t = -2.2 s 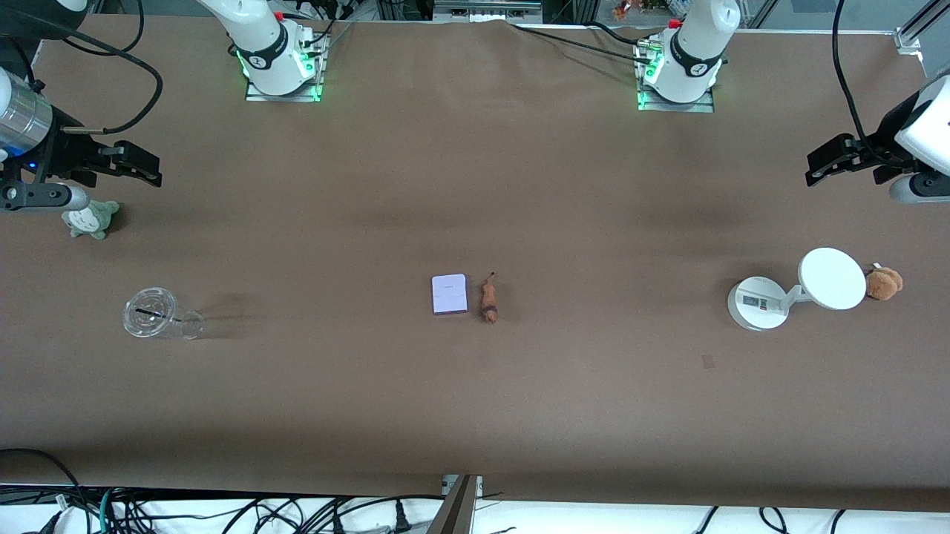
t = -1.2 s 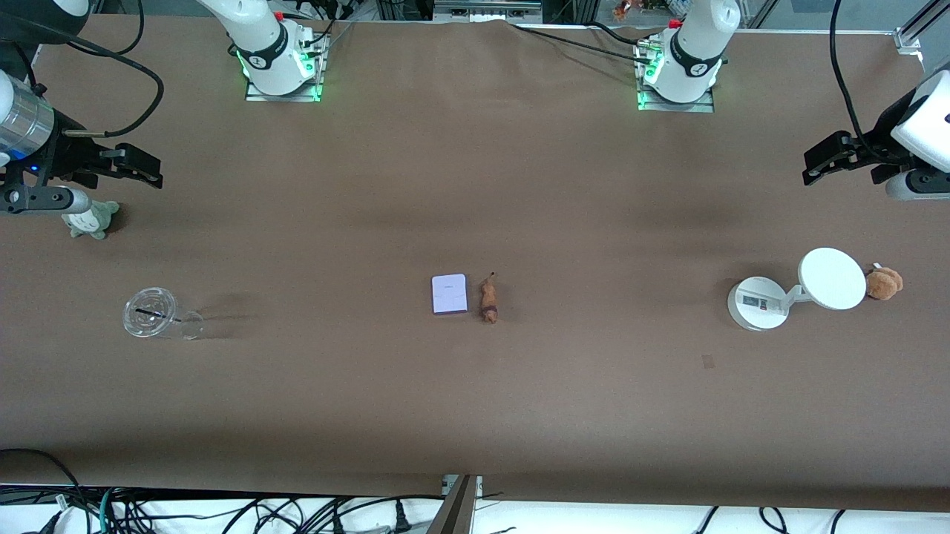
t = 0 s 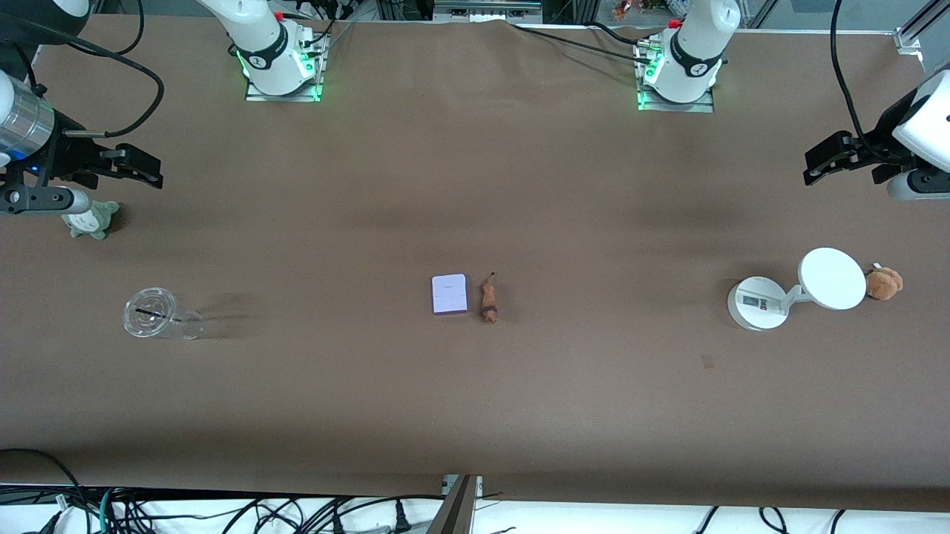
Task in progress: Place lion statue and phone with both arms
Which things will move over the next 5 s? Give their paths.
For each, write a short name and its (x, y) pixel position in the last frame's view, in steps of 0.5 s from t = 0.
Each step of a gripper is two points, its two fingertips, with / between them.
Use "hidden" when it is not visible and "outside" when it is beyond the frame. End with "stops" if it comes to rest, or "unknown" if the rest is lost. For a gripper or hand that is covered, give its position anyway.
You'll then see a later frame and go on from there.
robot's left gripper: (807, 179)/(871, 177) (807, 179)/(871, 177) (808, 179)/(872, 177) (807, 179)/(871, 177) (807, 179)/(871, 177) (808, 179)/(872, 178) (809, 184)/(873, 182) (800, 208)/(863, 209) (794, 210)/(859, 211) (720, 227)/(775, 225) (585, 262)/(630, 253)

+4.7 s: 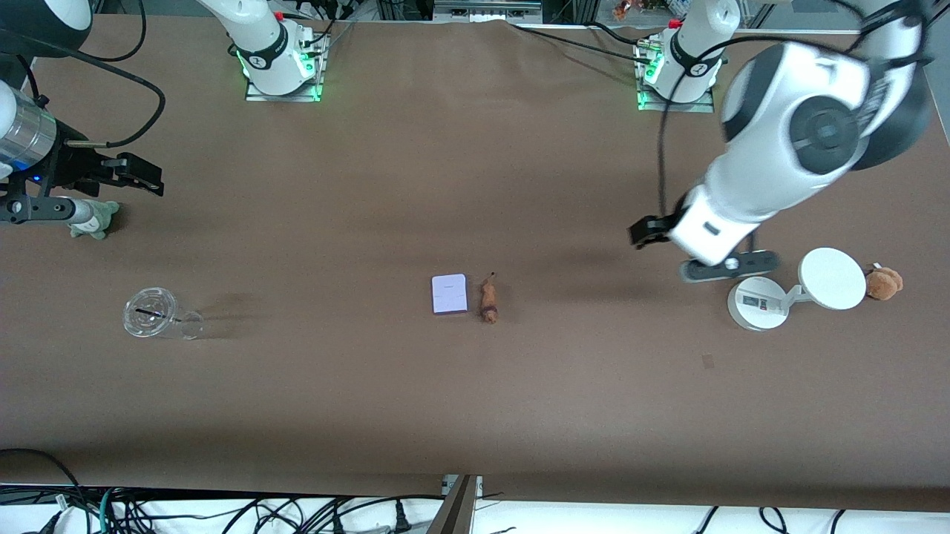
robot's left gripper: (638, 243)/(689, 238) (550, 274)/(593, 264) (514, 273)/(557, 265) (487, 277)/(529, 273) (471, 285)/(515, 283) (462, 291)/(503, 289) (463, 303)/(504, 300) (468, 311)/(508, 308) (476, 313)/(499, 311) (481, 317)/(497, 316) (562, 339)/(580, 337)
robot's right gripper: (100, 191)/(159, 191) (103, 193)/(161, 193) (103, 194)/(162, 194) (113, 200)/(169, 200) (120, 206)/(176, 205) (133, 220)/(186, 219) (144, 235)/(196, 235) (183, 261)/(231, 259) (232, 282)/(277, 279) (283, 288)/(326, 286) (308, 292)/(350, 288)

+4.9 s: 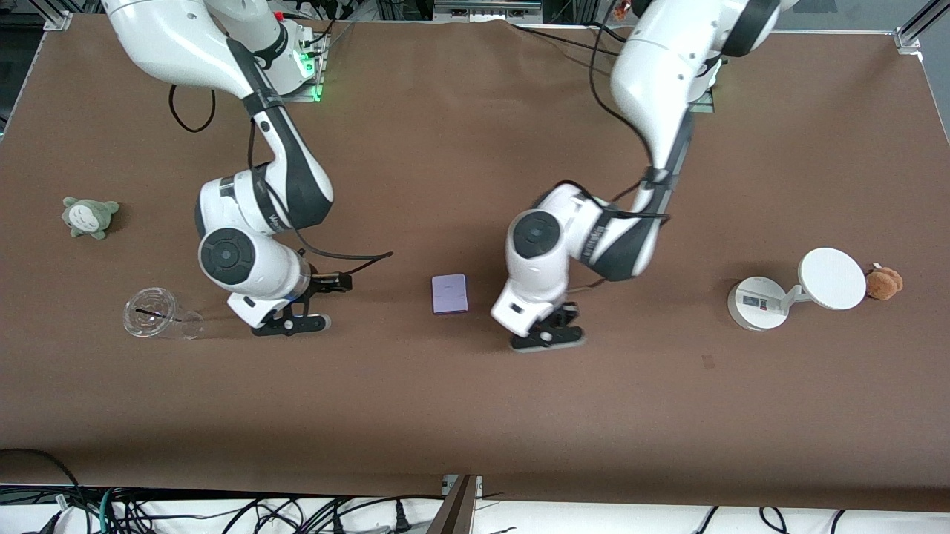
lavender folded phone: (450, 294) (450, 294) (450, 294) (450, 294) (450, 294) (450, 294) (449, 294) (422, 309) (396, 324) (326, 340) (274, 337)
robot's left gripper: (533, 334)/(550, 332) (623, 336)/(640, 333) (687, 335)/(704, 333) (692, 337)/(708, 336) (691, 330)/(707, 330) (689, 325)/(711, 326) (691, 323)/(733, 326) (693, 292)/(742, 297) (745, 219)/(803, 221) (792, 188)/(852, 183) (798, 200)/(859, 198)
robot's right gripper: (299, 291)/(341, 288) (361, 287)/(402, 284) (408, 278)/(447, 274) (431, 277)/(469, 274) (432, 279)/(469, 277) (431, 284)/(469, 282) (433, 288)/(471, 286) (435, 293)/(468, 291) (393, 315)/(427, 315) (304, 334)/(340, 334) (257, 324)/(292, 328)

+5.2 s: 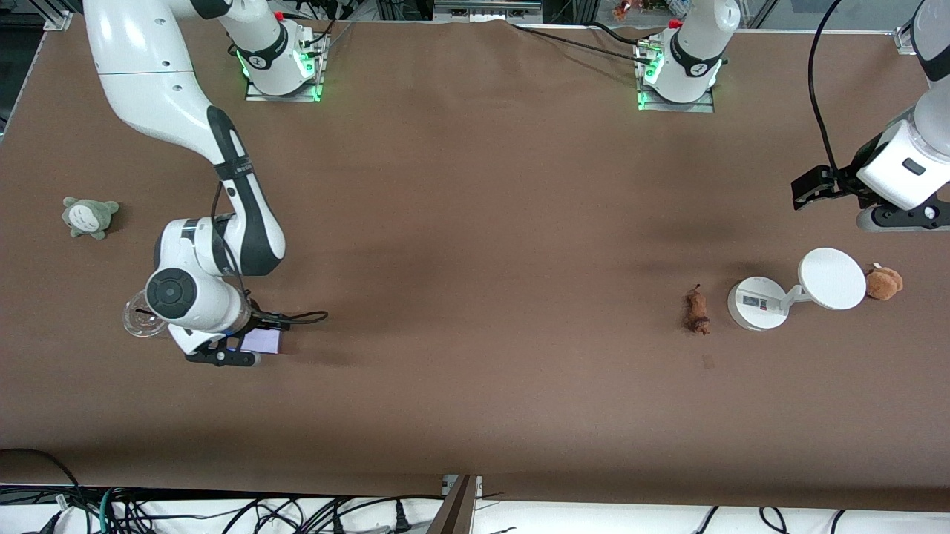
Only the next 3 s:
lavender folded phone: (261, 334) (239, 331) stops
robot's left gripper: (797, 204)/(858, 203) (792, 212)/(850, 210) (799, 214)/(857, 213) (799, 211)/(857, 210) (790, 196)/(850, 197) (798, 182)/(859, 182) (815, 186)/(876, 183)
robot's right gripper: (245, 322)/(279, 326) (223, 321)/(259, 324) (221, 321)/(256, 322) (212, 325)/(254, 325) (176, 309)/(226, 307) (141, 255)/(195, 253) (120, 226)/(179, 223)

